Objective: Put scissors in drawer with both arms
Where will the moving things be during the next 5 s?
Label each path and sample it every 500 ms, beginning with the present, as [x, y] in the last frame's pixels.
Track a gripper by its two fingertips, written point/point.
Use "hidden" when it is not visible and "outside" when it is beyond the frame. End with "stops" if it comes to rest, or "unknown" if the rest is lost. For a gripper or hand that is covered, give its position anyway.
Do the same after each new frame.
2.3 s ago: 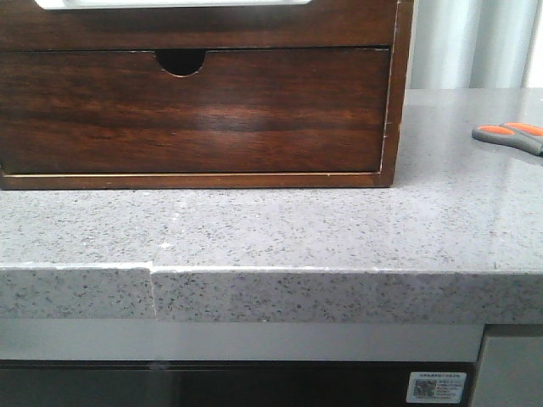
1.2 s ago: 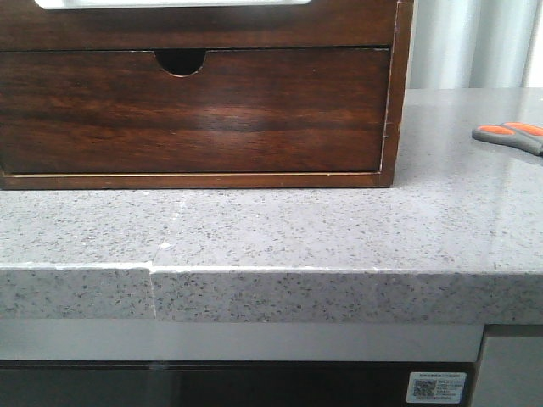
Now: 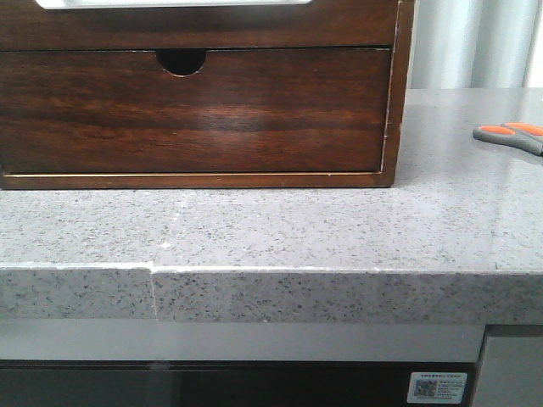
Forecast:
wooden drawer with white handle: [195, 23] [195, 23] [195, 23] [195, 23] [195, 23] [195, 23] [197, 23] [202, 24] [209, 28] [217, 31] [217, 31]
left gripper: outside outside outside outside outside [83, 4]/[87, 0] [93, 4]/[98, 0] [83, 3]/[87, 0] outside outside outside

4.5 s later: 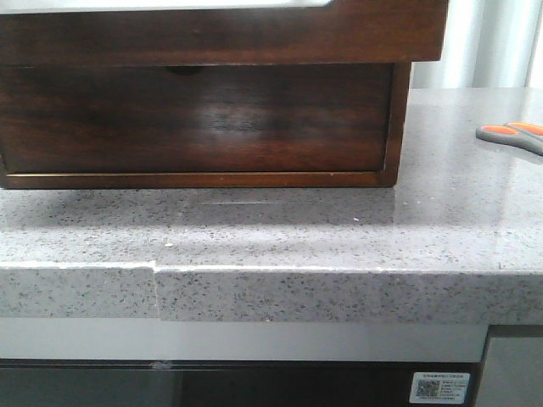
gray and orange scissors: [518, 138] [518, 138] [518, 138] [518, 138] [518, 138] [513, 97] hidden hidden hidden hidden hidden
right gripper: outside outside outside [541, 135]/[541, 122] [537, 157]/[540, 145] [536, 114]/[540, 105] outside outside outside outside outside

